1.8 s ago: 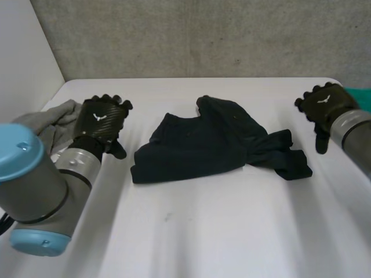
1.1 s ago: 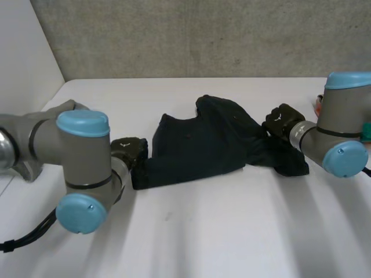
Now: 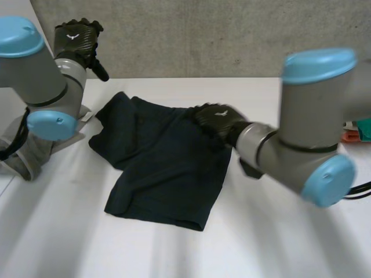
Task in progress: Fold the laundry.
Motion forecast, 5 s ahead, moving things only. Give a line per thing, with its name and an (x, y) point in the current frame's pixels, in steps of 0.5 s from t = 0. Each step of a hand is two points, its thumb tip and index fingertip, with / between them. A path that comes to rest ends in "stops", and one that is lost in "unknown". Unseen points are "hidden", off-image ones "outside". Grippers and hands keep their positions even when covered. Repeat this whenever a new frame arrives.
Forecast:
dark shorts: (168, 158) (168, 158) (167, 156) (162, 145) (152, 142) (143, 139) (173, 138) (203, 136) (218, 155) (220, 160) (219, 152)
left robot hand: (106, 79)/(101, 28) (153, 162)/(156, 131) (189, 220)/(199, 204) (178, 179)/(189, 162) (153, 142)/(164, 126) (129, 104)/(138, 90) (80, 77)/(82, 49) (31, 51)/(25, 8) (91, 85)/(86, 33) (156, 219)/(170, 176) (166, 216)/(179, 186)
right robot hand: (214, 148)/(190, 117) (244, 168)/(220, 129) (269, 182)/(246, 137) (271, 175)/(249, 130) (245, 174)/(227, 128) (219, 172)/(205, 127) (243, 114)/(231, 81) (268, 56)/(258, 35) (285, 85)/(276, 49) (300, 175)/(277, 146) (295, 193)/(272, 169)

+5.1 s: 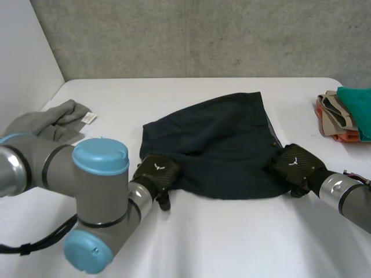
dark shorts: (219, 150) (220, 144) (212, 156) (197, 96) (181, 17) (186, 137) (187, 144) (189, 152) (198, 164) (199, 130) (193, 79)
left robot hand: (166, 208)/(177, 180) (172, 170)/(181, 156) (150, 187)/(163, 171) outside outside (129, 171)/(137, 154) (117, 191)/(127, 168) (110, 197)/(121, 175) (114, 178)/(125, 160) (113, 98)/(120, 82) (102, 77)/(108, 64)
right robot hand: (293, 193)/(271, 170) (290, 184)/(272, 168) (300, 188)/(280, 169) (294, 106)/(278, 94) (285, 2)/(272, 0) (249, 162)/(238, 141) (259, 175)/(245, 154) (268, 183)/(252, 162) (275, 182)/(260, 163) (273, 109)/(263, 91) (269, 65)/(259, 43)

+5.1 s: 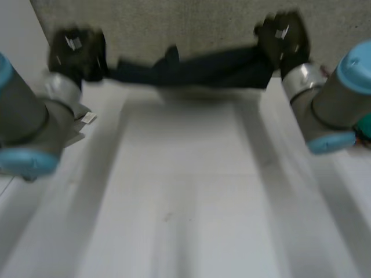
dark shorts: (192, 69) (210, 152) (221, 170) (223, 166) (219, 173) (215, 181) (213, 181) (213, 178) (213, 173) (202, 172) (202, 172)
left robot hand: (100, 78)/(106, 65) (118, 227)/(130, 203) (121, 225)/(144, 181) (143, 215)/(160, 189) (161, 175)/(175, 155) (178, 134)/(191, 120) (166, 130)/(177, 117) (157, 133)/(166, 121) (165, 134)/(172, 122) (127, 158)/(137, 140) (132, 158)/(141, 139)
right robot hand: (269, 60)/(258, 37) (277, 190)/(260, 171) (295, 202)/(277, 181) (296, 182)/(278, 161) (295, 192)/(276, 171) (295, 203)/(273, 182) (294, 204)/(272, 184) (294, 204)/(273, 183) (296, 203)/(275, 183) (281, 202)/(261, 182) (279, 200)/(259, 179)

